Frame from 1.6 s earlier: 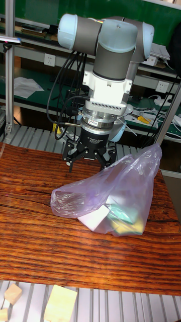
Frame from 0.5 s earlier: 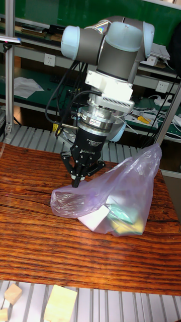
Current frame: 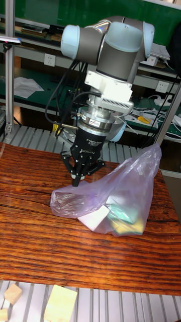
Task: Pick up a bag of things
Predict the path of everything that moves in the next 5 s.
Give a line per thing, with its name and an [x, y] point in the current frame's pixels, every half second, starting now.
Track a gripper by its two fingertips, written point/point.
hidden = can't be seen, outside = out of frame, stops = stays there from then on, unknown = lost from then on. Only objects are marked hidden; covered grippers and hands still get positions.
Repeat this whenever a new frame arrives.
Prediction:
purple plastic bag of items: [115, 196] [115, 197] [115, 197] [115, 198] [115, 198] [115, 198] [115, 199] [113, 201] [110, 204] [108, 205] [106, 207]
black two-finger gripper: [74, 186]/[77, 186] [91, 184]/[94, 185] [107, 183]/[110, 183] [117, 185]/[120, 184] [126, 186]/[129, 186] [125, 189]/[142, 182] [120, 187]/[150, 175] [118, 197]/[147, 184] [115, 207]/[143, 194] [111, 213]/[139, 200] [109, 218]/[136, 205]

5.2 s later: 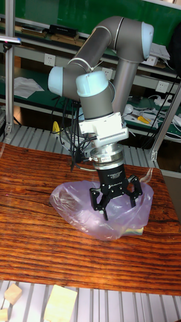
purple plastic bag of items: [104, 209] [100, 211] [96, 213] [96, 213] [95, 213] [94, 210] [92, 207] [91, 202] [90, 197] [90, 191] [90, 185]
black two-finger gripper: [107, 220]/[134, 207] [95, 216]/[121, 206] [85, 212]/[109, 205] [86, 210]/[100, 205] [88, 209]/[93, 207] [88, 205]/[91, 205] [89, 201]/[91, 201] [91, 193]/[93, 193] [93, 184]/[96, 184] [94, 175]/[97, 175] [95, 168]/[98, 168]

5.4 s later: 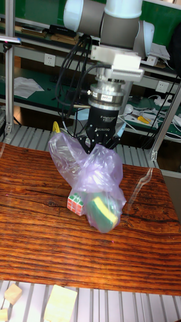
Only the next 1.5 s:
purple plastic bag of items: [91, 180] [92, 173] [92, 165] [93, 160]
black two-finger gripper: [96, 162]/[99, 162] [97, 155]/[100, 155] [98, 146]/[101, 146] [99, 140]/[102, 140]

